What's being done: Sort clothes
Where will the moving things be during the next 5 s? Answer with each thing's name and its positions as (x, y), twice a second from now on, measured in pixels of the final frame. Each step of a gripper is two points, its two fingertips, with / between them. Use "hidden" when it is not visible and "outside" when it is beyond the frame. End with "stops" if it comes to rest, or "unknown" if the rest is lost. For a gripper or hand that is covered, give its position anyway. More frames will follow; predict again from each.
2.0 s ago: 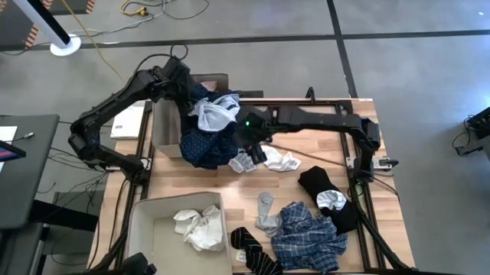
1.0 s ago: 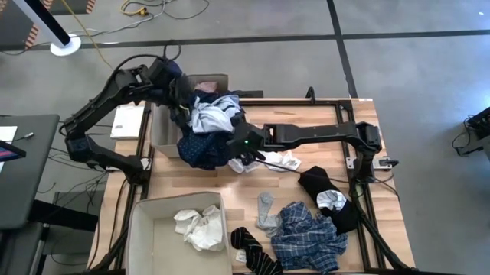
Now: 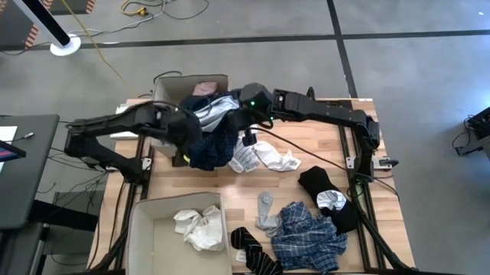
navy dotted shirt with light blue lining: (208, 132) (208, 131) (208, 130) (211, 126) (203, 115) (199, 109) (201, 113) (202, 118) (201, 122) stops
robot's left gripper: (194, 135)/(193, 151) (197, 135)/(200, 154) (195, 139)/(195, 142) (198, 126)/(198, 127) (178, 89)/(179, 89) (172, 84)/(173, 85) (183, 96)/(185, 100) (169, 83)/(177, 95) (199, 98)/(203, 111) (220, 111)/(220, 125) (225, 117)/(224, 128)
robot's right gripper: (225, 123)/(225, 122) (225, 124)/(225, 124) (227, 128)/(227, 127) (231, 132)/(231, 131) (218, 130)/(216, 120) (216, 116)/(213, 107) (219, 118)/(217, 110) (219, 118)/(217, 110) (219, 120)/(216, 112) stops

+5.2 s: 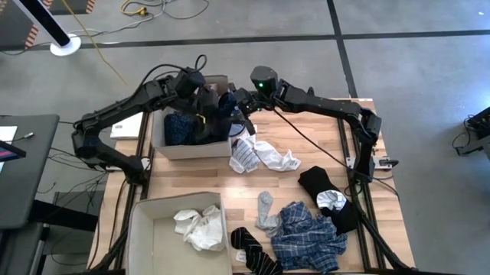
robot's left gripper: (224, 118)/(224, 121) (206, 109)/(206, 109) (194, 103)/(194, 103) (174, 86)/(174, 86) (179, 101)/(179, 101) (189, 96)/(193, 107) (189, 88)/(196, 103) (167, 89)/(174, 107) (158, 98)/(164, 116) (170, 108)/(173, 126) (189, 118)/(191, 136)
robot's right gripper: (219, 124)/(215, 116) (224, 122)/(222, 115) (222, 108)/(223, 100) (223, 106)/(224, 98) (232, 118)/(232, 111) (243, 123)/(242, 114) (236, 127)/(235, 115) (230, 114)/(230, 113) (217, 98)/(217, 98) (212, 103)/(212, 103) (215, 109)/(214, 102)

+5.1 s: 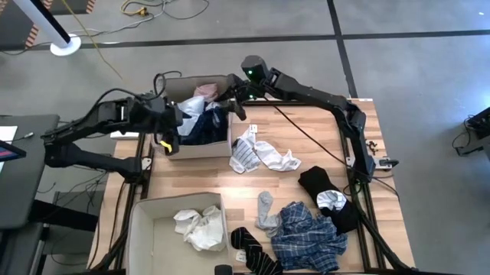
robot's left gripper: (192, 118)/(194, 136) (207, 112)/(208, 129) (214, 99)/(218, 113) (201, 107)/(201, 107) (192, 114)/(192, 114) (194, 114)/(195, 116) (174, 100)/(179, 110) (167, 105)/(170, 117) (172, 125)/(169, 139) (178, 143)/(173, 158) (181, 165)/(173, 180)
robot's right gripper: (216, 111)/(214, 102) (215, 113)/(214, 102) (215, 114)/(213, 103) (219, 115)/(217, 103) (231, 125)/(231, 114) (238, 138)/(237, 126) (245, 136)/(244, 125) (270, 145)/(269, 134) (282, 169)/(279, 155) (298, 186)/(294, 168) (311, 193)/(308, 174)

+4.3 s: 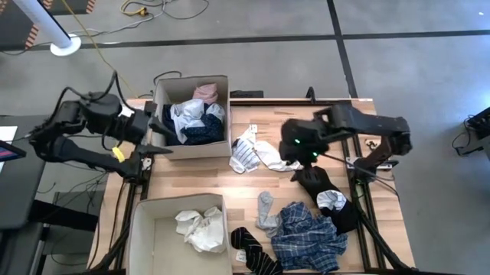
black striped sock: (263, 264) (263, 264) (263, 264) (263, 264) (263, 264) (263, 264) (260, 263) (258, 248) (253, 224) (246, 194) (239, 164)
robot's left gripper: (178, 139)/(174, 153) (178, 156)/(172, 170) (185, 177)/(177, 191) (199, 195)/(190, 209) (205, 210)/(196, 223) (199, 217)/(191, 232) (198, 218)/(190, 232) (198, 217)/(190, 231) (208, 193)/(204, 208) (222, 172)/(219, 187) (236, 158)/(237, 172)
robot's right gripper: (291, 182)/(287, 166) (306, 191)/(302, 172) (305, 206)/(300, 187) (297, 240)/(292, 221) (284, 266)/(277, 248) outside/(268, 258) (271, 268)/(268, 260) (271, 246)/(271, 246) (256, 200)/(256, 199) (242, 165)/(242, 165) (239, 161)/(239, 161)

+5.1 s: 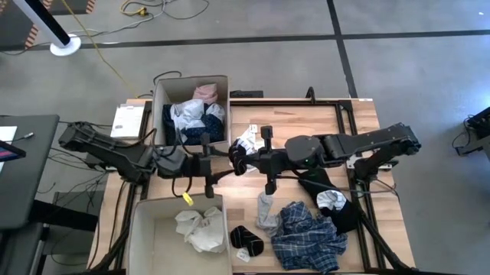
black striped sock: (238, 158) (235, 157) (229, 151) (210, 125) (201, 112) stops
robot's left gripper: (236, 156)/(237, 169) (236, 160)/(236, 161) (221, 136)/(221, 136) (206, 107)/(206, 107) (194, 98)/(194, 98) (183, 101)/(183, 101) (184, 101)/(187, 107) (191, 102)/(194, 112) (184, 115)/(183, 128) (184, 137)/(179, 150) (189, 141)/(185, 155)
robot's right gripper: (239, 162)/(239, 162) (241, 164)/(241, 164) (244, 160)/(244, 157) (245, 160)/(245, 146) (260, 180)/(259, 165) (274, 209)/(272, 194) (266, 239)/(261, 225) (257, 250)/(253, 237) (252, 247)/(248, 236) (250, 251)/(246, 241) (248, 246)/(247, 242)

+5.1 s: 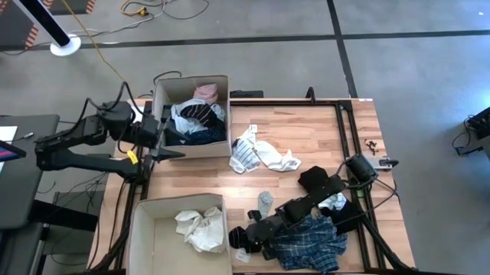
black striped sock with white tag: (244, 242) (247, 239) (250, 219) (244, 169) (234, 121) (225, 106) (217, 91) (218, 94) (221, 106) stops
robot's left gripper: (191, 142)/(186, 156) (197, 147)/(192, 161) (201, 154)/(196, 168) (206, 160)/(201, 174) (204, 150)/(202, 164) (211, 163)/(208, 176) (214, 165)/(212, 179) (214, 164)/(212, 178) (212, 172)/(209, 186) (211, 179)/(207, 193) (212, 182)/(207, 197)
robot's right gripper: (248, 245)/(248, 243) (251, 242)/(251, 241) (253, 219)/(253, 219) (250, 169)/(250, 169) (241, 124)/(241, 124) (224, 107)/(224, 107) (219, 82)/(219, 82) (221, 85)/(221, 81) (230, 89)/(230, 78) (260, 117)/(261, 105) (275, 149)/(277, 137)

